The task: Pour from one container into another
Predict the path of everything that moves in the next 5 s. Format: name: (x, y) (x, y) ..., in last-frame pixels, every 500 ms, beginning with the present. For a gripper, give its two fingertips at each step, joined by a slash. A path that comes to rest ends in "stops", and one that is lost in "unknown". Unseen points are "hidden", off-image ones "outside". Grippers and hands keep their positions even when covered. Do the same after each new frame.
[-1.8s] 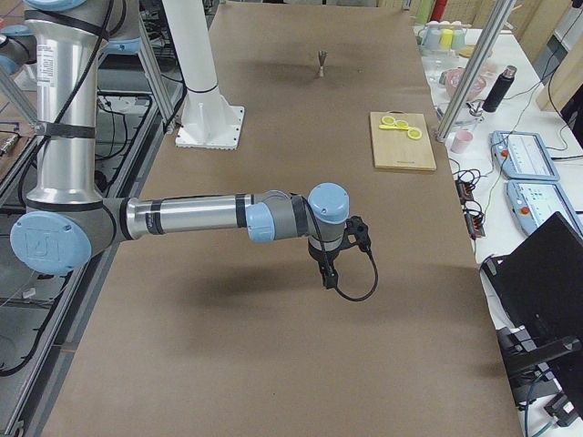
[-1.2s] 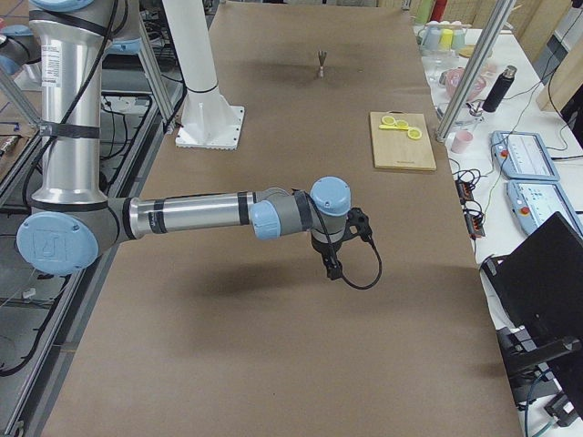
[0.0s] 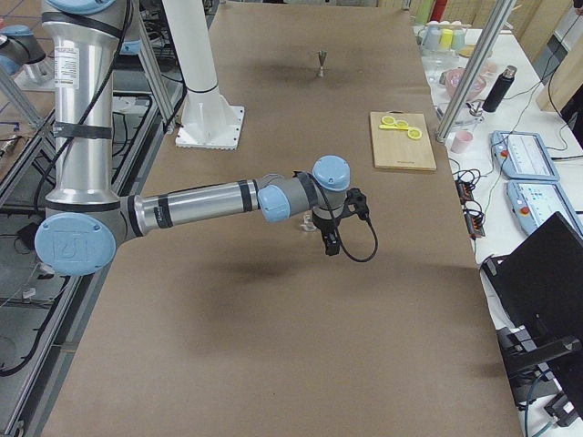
robot's left gripper: outside/(324, 5) outside/(335, 1) outside outside/(352, 2) (352, 3)/(354, 13) (350, 10)/(352, 21) (346, 16)/(348, 26) (338, 23)/(341, 32) (331, 34)/(334, 42) (325, 42)/(327, 50) (321, 47)/(323, 55)
robot's right gripper: (319, 227)/(329, 252) (315, 214)/(324, 238) (306, 205)/(315, 229) (296, 208)/(305, 231) (294, 211)/(303, 234) (298, 211)/(307, 234) (298, 210)/(310, 231) (295, 209)/(309, 229) (296, 211)/(309, 231) (298, 213)/(311, 232) (296, 209)/(310, 227)

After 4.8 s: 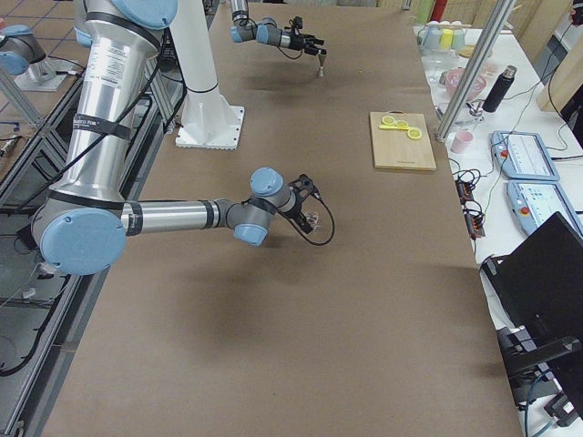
robot's left gripper: (322, 45)/(324, 54) (320, 50)/(322, 59) (321, 56)/(323, 65) (321, 60)/(323, 68) (322, 62)/(324, 69) (323, 64)/(324, 70) (324, 65)/(325, 69) (324, 66)/(325, 68) (324, 63)/(325, 65) (324, 64)/(324, 66) (323, 69)/(323, 71)
robot's right gripper: (296, 211)/(309, 230) (295, 209)/(311, 226) (295, 212)/(311, 228) (296, 215)/(312, 231) (301, 215)/(317, 231) (304, 214)/(320, 230) stops

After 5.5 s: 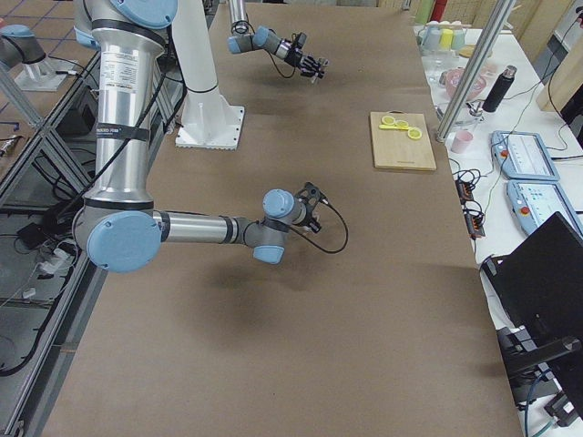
small clear glass cup: (311, 221) (315, 214) (320, 207) (324, 198) (327, 182) (330, 166) (325, 154) (317, 143) (312, 133) (312, 129) (315, 126)
steel jigger: (319, 71) (319, 79) (319, 88) (319, 94) hidden hidden hidden hidden hidden hidden hidden
robot's left gripper: (322, 76)/(321, 79) (321, 86)/(319, 89) (320, 94)/(317, 97) (324, 106)/(320, 109) (326, 115)/(321, 117) (320, 122)/(315, 124) (317, 126)/(313, 127) (318, 127)/(314, 128) stops
robot's right gripper: (309, 218)/(318, 226) (308, 218)/(317, 226) (314, 214)/(324, 222) (324, 192)/(335, 199) (327, 175)/(339, 180) (328, 160)/(340, 165) (322, 154)/(333, 159) (314, 140)/(325, 145) (308, 132)/(319, 136) (308, 129)/(320, 132) (311, 127)/(323, 131)

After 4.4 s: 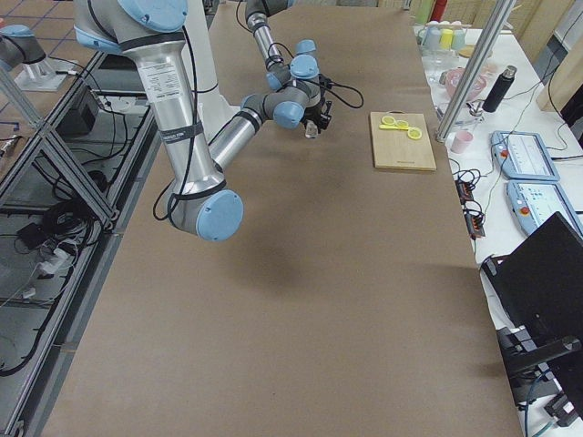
small clear glass cup: (312, 129) (314, 126) (317, 124) (316, 123) (316, 122) (316, 121) (316, 119) stops

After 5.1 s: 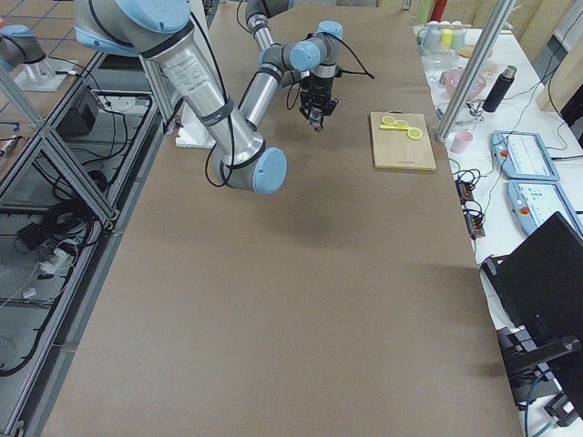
small clear glass cup: (315, 115) (318, 117) (320, 119) (322, 131) (323, 157) (324, 184) (324, 204) (323, 216) (321, 228) (321, 238) (322, 243)
steel jigger: (318, 121) (318, 121) (318, 121) hidden hidden hidden (326, 86) (333, 71) (339, 56) (344, 43) (347, 38)
robot's left gripper: (320, 131)/(315, 132) (320, 131)/(315, 132) (320, 131)/(315, 132) (320, 130)/(315, 131) (321, 124)/(316, 125) (324, 111)/(319, 113) (329, 92)/(325, 94) (336, 69)/(333, 72) (346, 52)/(344, 55) (350, 44)/(350, 47) (348, 41)/(348, 43)
robot's right gripper: (309, 120)/(321, 124) (310, 121)/(321, 124) (314, 122)/(325, 125) (317, 132)/(329, 135) (316, 157)/(328, 161) (321, 183)/(332, 189) (321, 202)/(331, 209) (318, 220)/(328, 228) (317, 230)/(327, 239) (318, 237)/(328, 245) (319, 239)/(329, 247)

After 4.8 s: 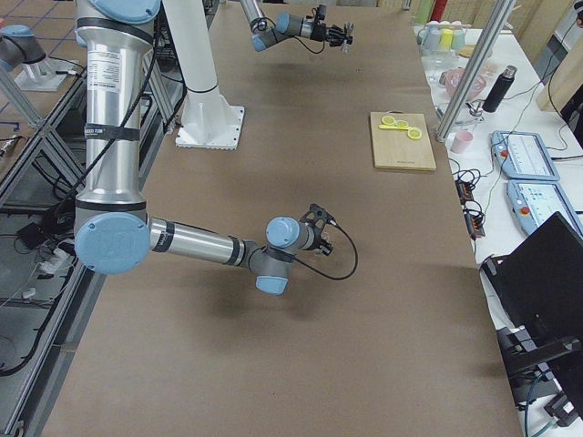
steel jigger: (347, 37) (347, 40) (347, 42) (349, 48) (351, 54) (352, 57) (351, 59) stops
robot's left gripper: (349, 41)/(349, 43) (348, 44)/(348, 46) (348, 46)/(349, 48) (352, 54)/(354, 56) (352, 57)/(354, 59) (353, 59)/(355, 61) (352, 60)/(354, 63) (352, 60)/(355, 64) (349, 57)/(355, 66) (349, 55)/(356, 65) (349, 52)/(356, 61)
robot's right gripper: (319, 239)/(329, 247) (320, 238)/(330, 246) (320, 239)/(331, 247) (319, 239)/(332, 249) (314, 237)/(333, 252) (310, 241)/(329, 257) (302, 250)/(321, 269) (295, 267)/(309, 293) (296, 277)/(303, 307) (292, 269)/(290, 300) (281, 278)/(278, 310)

